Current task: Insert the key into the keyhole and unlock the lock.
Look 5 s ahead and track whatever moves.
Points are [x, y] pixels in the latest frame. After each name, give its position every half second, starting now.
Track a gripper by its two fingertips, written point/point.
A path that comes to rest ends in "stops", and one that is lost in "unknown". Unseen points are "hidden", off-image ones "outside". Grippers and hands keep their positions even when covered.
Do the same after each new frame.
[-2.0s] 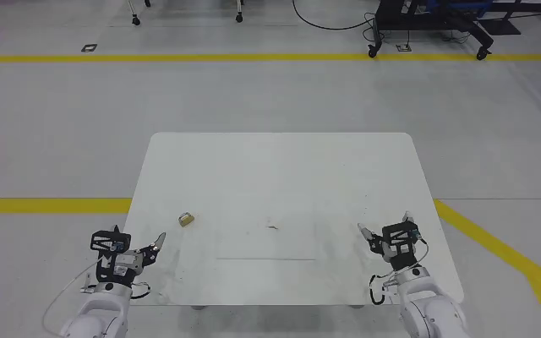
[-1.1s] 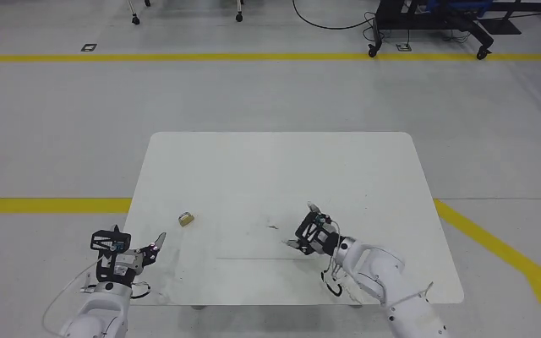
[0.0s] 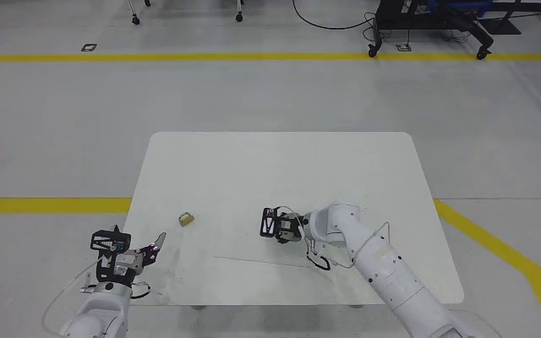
small metal key: hidden [276, 207] [311, 205] [304, 205] [297, 205] [281, 208] [268, 211] [263, 211] [261, 214] [259, 216] [256, 219]
robot's left gripper: [113, 228]/[168, 235] [113, 228]/[168, 235] [113, 228]/[168, 235] [149, 213]/[198, 228] [196, 214]/[233, 240] [226, 215]/[215, 226] [251, 214]/[251, 224] [259, 216]/[260, 223] [262, 219]/[264, 223] [261, 220]/[261, 220] [256, 223]/[256, 223]
robot's right gripper: [266, 230]/[266, 230] [274, 209]/[274, 208] [312, 199]/[312, 199] [306, 197]/[306, 197] [302, 194]/[302, 194] [285, 196]/[285, 196] [270, 199]/[270, 199] [265, 199]/[265, 199] [262, 201]/[262, 201] [259, 206]/[259, 206] [258, 215]/[258, 211]

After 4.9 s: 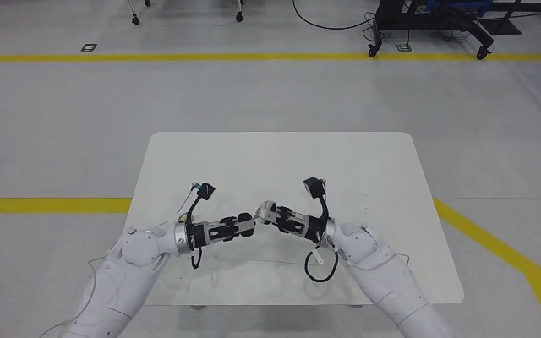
small metal key: [257, 218] [254, 222] [253, 224] [253, 225] [252, 224] [250, 223] [250, 224] [249, 225] stops
robot's left gripper: [256, 222]/[256, 222] [252, 228]/[252, 228] [254, 232]/[254, 233] [251, 230]/[251, 230] [247, 226]/[250, 231] [246, 225]/[246, 225] [247, 225]/[247, 226] [239, 221]/[241, 231] [249, 225]/[250, 227] [250, 226]/[250, 226] [251, 229]/[251, 229]
robot's right gripper: [258, 212]/[258, 211] [256, 222]/[257, 216] [253, 224]/[253, 224] [254, 228]/[254, 228] [253, 230]/[254, 230] stops

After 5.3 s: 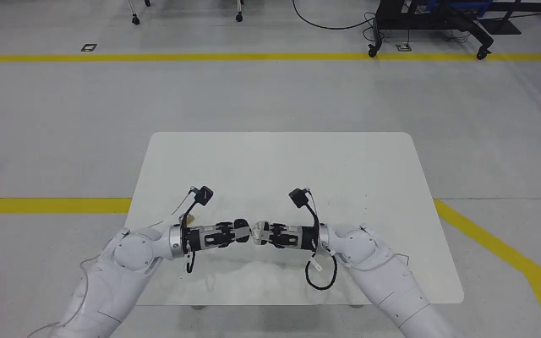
small metal key: [252, 229] [258, 223] [264, 217] [270, 211] [270, 211] [270, 211] [270, 211] [268, 214] [261, 220] [251, 222] [241, 225]
brass padlock: [186, 219] [186, 219] [186, 219] [186, 219] [186, 219] [186, 218] [190, 218] [204, 214] [221, 207] [237, 209] [253, 210]
robot's left gripper: [252, 230]/[252, 230] [169, 213]/[183, 229] [142, 198]/[176, 227] [163, 203]/[191, 238] [179, 205]/[196, 227] [186, 212]/[194, 222] [190, 213]/[191, 213] [197, 213]/[197, 213] [227, 191]/[227, 191] [250, 198]/[250, 198] [250, 203]/[250, 203]
robot's right gripper: [251, 234]/[251, 233] [266, 222]/[266, 222] [274, 215]/[274, 215] [274, 215]/[274, 215] [274, 215]/[274, 215] [274, 215]/[274, 215] [274, 215]/[274, 215] [274, 215]/[274, 215] [256, 237]/[256, 237] [242, 239]/[242, 239] [244, 228]/[244, 227]

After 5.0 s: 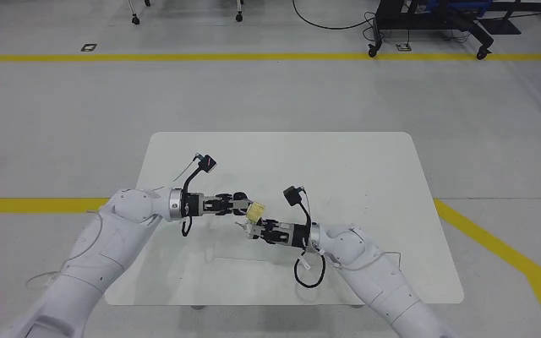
small metal key: [241, 225] [244, 220] [240, 229] [240, 221] [244, 214] [252, 203] [266, 181] [269, 188] [273, 194] [287, 189] [277, 196]
brass padlock: [253, 210] [247, 206] [238, 196] [245, 201] [243, 197] [242, 197] [250, 206] [244, 207] [237, 207] [227, 204] [252, 187]
robot's left gripper: [250, 203]/[250, 203] [244, 201]/[244, 201] [234, 190]/[235, 190] [241, 196]/[241, 196] [242, 200]/[242, 200] [236, 190]/[236, 190] [248, 205]/[248, 205] [250, 203]/[250, 203] [237, 194]/[237, 194] [236, 195]/[236, 195] [256, 181]/[256, 181]
robot's right gripper: [244, 228]/[244, 227] [248, 223]/[248, 223] [242, 232]/[242, 232] [242, 225]/[242, 225] [249, 213]/[249, 213] [263, 199]/[263, 199] [269, 184]/[269, 184] [256, 200]/[256, 200] [282, 199]/[282, 198] [290, 194]/[290, 194] [280, 200]/[280, 200]

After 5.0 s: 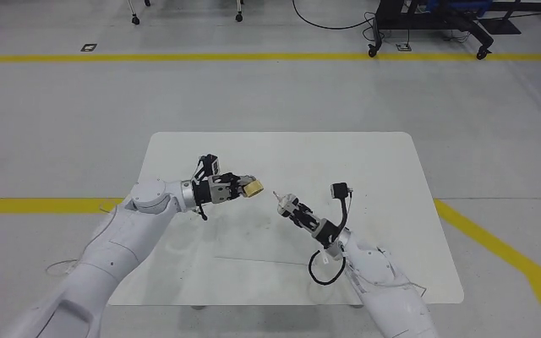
small metal key: [277, 196] [278, 197] [276, 205] [277, 209] [275, 209] [275, 206] [274, 206] [272, 208] [273, 209] [272, 208] [270, 203]
brass padlock: [252, 187] [255, 185] [259, 190] [263, 194] [264, 196] [265, 196] [265, 197] [265, 198] [267, 201] [266, 199] [264, 194]
robot's left gripper: [256, 181]/[256, 181] [259, 178]/[259, 178] [265, 187]/[265, 187] [265, 188]/[266, 188] [268, 192]/[268, 191] [267, 192]/[268, 191] [268, 193]/[268, 193] [269, 194]/[269, 193] [271, 197]/[271, 197] [269, 195]/[270, 195] [268, 193]/[268, 192]
robot's right gripper: [280, 200]/[280, 200] [281, 199]/[281, 199] [279, 208]/[279, 208] [279, 211]/[279, 211] [276, 210]/[276, 210] [276, 208]/[276, 209] [276, 208]/[276, 208] [273, 210]/[273, 210] [273, 208]/[273, 209] [273, 203]/[275, 212] [273, 209]/[273, 210]

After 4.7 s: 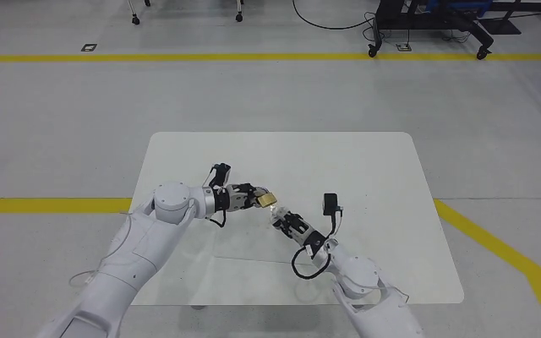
small metal key: [271, 206] [270, 200] [269, 197] [266, 196] [270, 200] [270, 201] [270, 203] [270, 204] [269, 201] [267, 199] [271, 205]
brass padlock: [265, 198] [263, 192] [262, 188] [259, 186] [262, 191] [263, 192] [263, 194] [263, 194] [259, 193] [257, 190] [262, 196]
robot's left gripper: [268, 193]/[268, 193] [269, 193]/[269, 193] [265, 183]/[265, 182] [258, 175]/[258, 174] [265, 181]/[265, 181] [265, 182]/[265, 182] [266, 184]/[266, 184] [266, 185]/[266, 185] [256, 184]/[256, 184] [254, 179]/[254, 179] [254, 179]/[254, 179]
robot's right gripper: [273, 207]/[274, 211] [273, 208]/[273, 208] [274, 201]/[275, 220] [280, 197]/[273, 224] [276, 207]/[268, 222] [278, 201]/[269, 217] [275, 200]/[269, 211] [272, 205]/[272, 205] [278, 200]/[277, 200] [308, 182]/[288, 203] [322, 179]/[288, 210]

